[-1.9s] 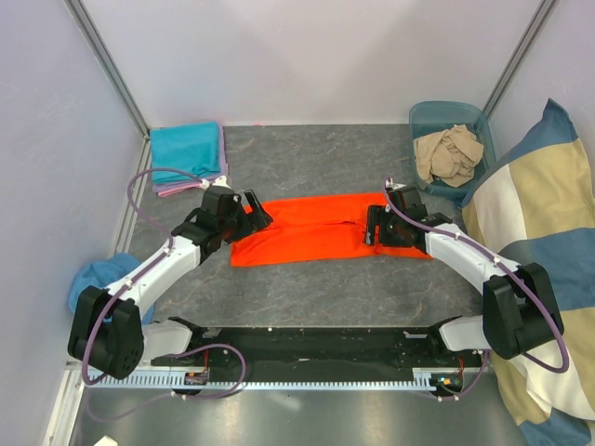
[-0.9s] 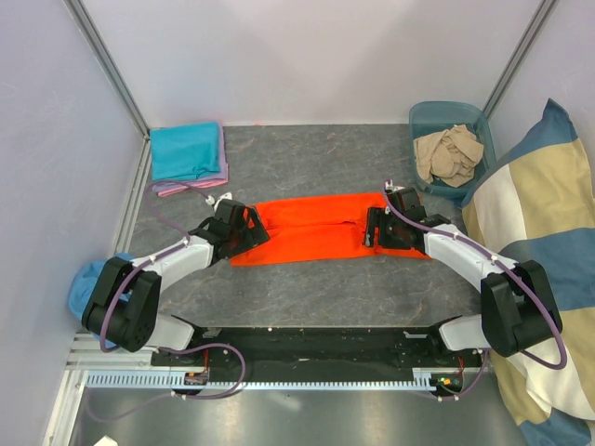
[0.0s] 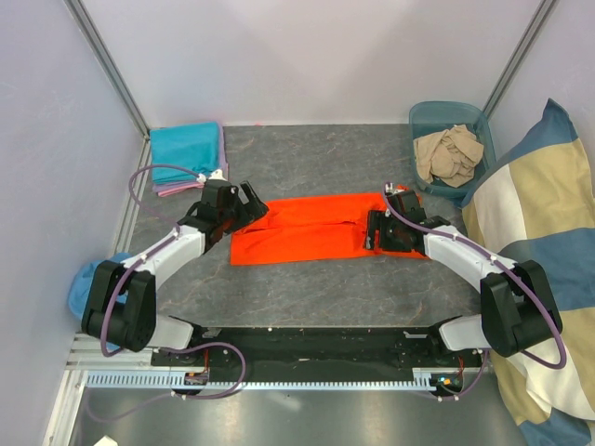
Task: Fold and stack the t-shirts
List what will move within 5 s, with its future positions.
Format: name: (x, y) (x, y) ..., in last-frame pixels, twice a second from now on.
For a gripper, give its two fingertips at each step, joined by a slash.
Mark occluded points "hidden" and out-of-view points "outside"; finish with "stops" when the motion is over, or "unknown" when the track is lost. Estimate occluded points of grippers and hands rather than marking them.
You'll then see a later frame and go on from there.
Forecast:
orange t-shirt: (328, 228) (328, 227) (327, 228) (321, 227) (309, 219) (301, 210) (298, 207) stops
robot's left gripper: (243, 221)/(267, 208) (261, 213)/(282, 201) (264, 223)/(286, 212) (259, 224)/(282, 212) (244, 240)/(268, 227) (241, 257)/(266, 246) (243, 241)/(269, 231) (248, 220)/(274, 210) (241, 213)/(267, 202) (241, 220)/(267, 210) (254, 239)/(280, 230)
robot's right gripper: (364, 246)/(387, 247) (364, 247)/(388, 249) (365, 249)/(388, 251) (362, 243)/(386, 246) (352, 217)/(375, 220) (338, 190)/(359, 192) (338, 192)/(359, 192) (351, 192)/(375, 191) (348, 203)/(371, 205) (341, 188)/(363, 191) (332, 176)/(353, 178)

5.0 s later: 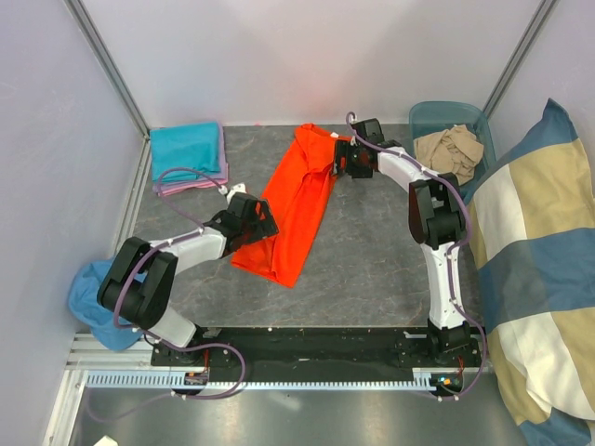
orange t-shirt: (293, 206) (307, 222) (308, 226) (307, 228) stops
robot's left gripper: (251, 237)/(277, 228) (287, 266)/(314, 262) (267, 238)/(296, 232) (237, 207)/(264, 194) (242, 217)/(268, 205) (243, 226)/(269, 215) (242, 230)/(269, 220) (242, 234)/(269, 223) stops
robot's right gripper: (332, 176)/(353, 178) (338, 184)/(360, 184) (343, 171)/(366, 172) (325, 162)/(345, 163) (320, 162)/(337, 163) (317, 162)/(333, 163) (320, 156)/(326, 157) (325, 165)/(325, 165) (328, 162)/(328, 162) (335, 164)/(335, 164) (340, 165)/(340, 165)

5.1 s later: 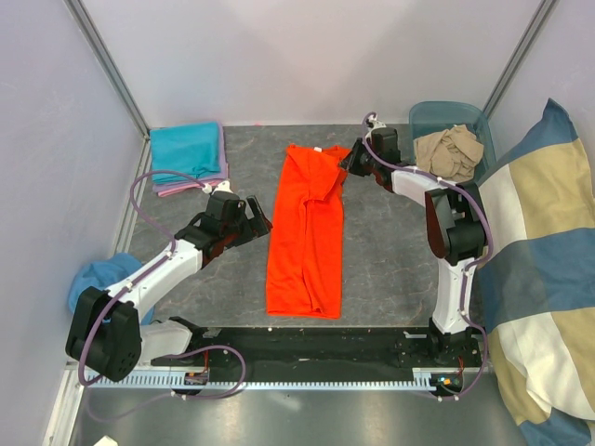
orange t-shirt: (308, 231) (308, 231) (308, 231) (308, 231) (308, 231) (308, 231) (307, 231) (304, 232) (303, 234) (307, 238) (316, 245)
robot's left gripper: (245, 236)/(270, 225) (245, 236)/(270, 225) (251, 214)/(277, 203) (279, 149)/(295, 143) (286, 150)/(300, 144) (287, 152)/(300, 147) (285, 155)/(297, 150) (287, 152)/(289, 151) (272, 159)/(273, 158) (263, 167)/(265, 166) (244, 159)/(265, 146)
robot's right gripper: (341, 165)/(341, 165) (344, 176)/(344, 176) (346, 173)/(363, 177) (340, 190)/(357, 193) (325, 205)/(342, 206) (320, 216)/(337, 217) (317, 223)/(334, 225) (314, 225)/(331, 226) (313, 226)/(331, 227) (315, 228)/(334, 227) (323, 234)/(345, 232)

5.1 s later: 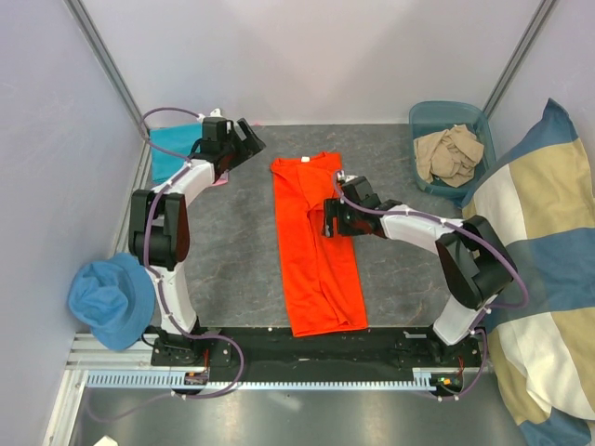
robot's left gripper: (244, 159)/(264, 146) (277, 213)/(299, 204) (287, 242)/(311, 236) (283, 206)/(305, 198) (283, 227)/(303, 219) (284, 241)/(298, 236) stops
robot's right gripper: (323, 233)/(345, 231) (307, 186)/(331, 182) (295, 178)/(314, 173) (298, 179)/(318, 174) (294, 166)/(314, 160) (302, 170)/(320, 165) (298, 173)/(312, 168) (302, 175)/(307, 174) (304, 177)/(305, 176) (308, 179)/(310, 178) (311, 173)/(312, 172)

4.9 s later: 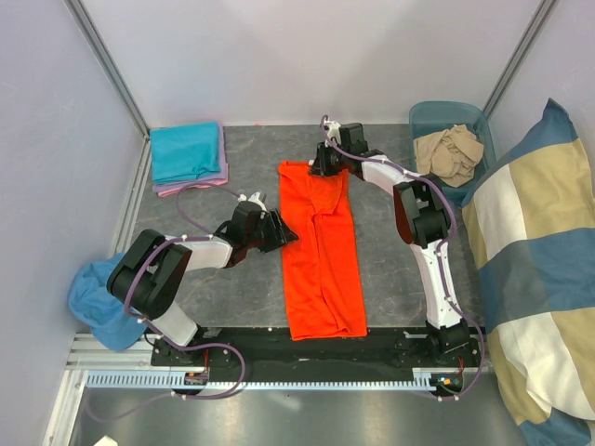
robot's left gripper: (286, 242)/(298, 237) (286, 242)/(298, 237) (286, 242)/(298, 237) (286, 242)/(298, 238) (286, 243)/(298, 238) (286, 243)/(297, 238) (286, 243)/(297, 239) (279, 231)/(292, 226) (299, 211)/(312, 206) (309, 185)/(322, 181) (309, 189)/(322, 185)
robot's right gripper: (310, 173)/(312, 173) (314, 170)/(315, 170) (318, 166)/(319, 166) (322, 168)/(324, 168) (327, 170)/(328, 170) (325, 166)/(344, 165) (336, 181)/(358, 181) (351, 238)/(375, 240) (355, 237)/(380, 239) stops

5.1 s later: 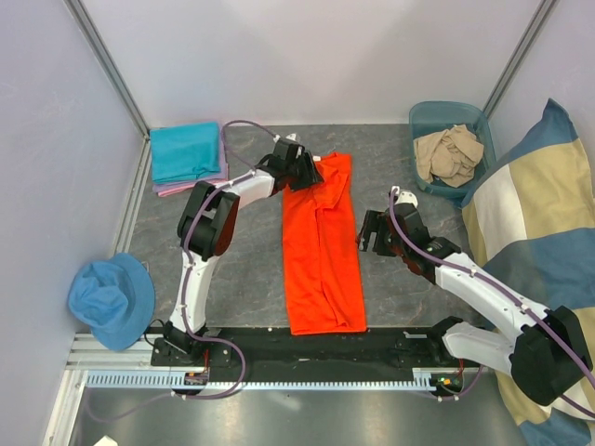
orange t-shirt: (322, 244) (317, 229) (312, 216) (312, 216) (314, 218) (312, 219) (308, 221) (303, 223) stops
robot's left gripper: (310, 185)/(322, 181) (299, 162)/(311, 156) (297, 142)/(314, 133) (298, 243)/(315, 240) (303, 256)/(319, 252) (298, 257)/(314, 253) (268, 250)/(288, 248) (248, 285)/(268, 283) (246, 291)/(266, 288) (253, 293)/(272, 290) (258, 294)/(275, 292)
robot's right gripper: (357, 239)/(383, 243) (358, 240)/(385, 244) (360, 243)/(387, 246) (358, 255)/(386, 259) (357, 256)/(384, 259) (357, 257)/(383, 261) (356, 258)/(383, 262) (355, 261)/(382, 265) (340, 264)/(367, 264) (321, 295)/(348, 293) (321, 298)/(344, 300)

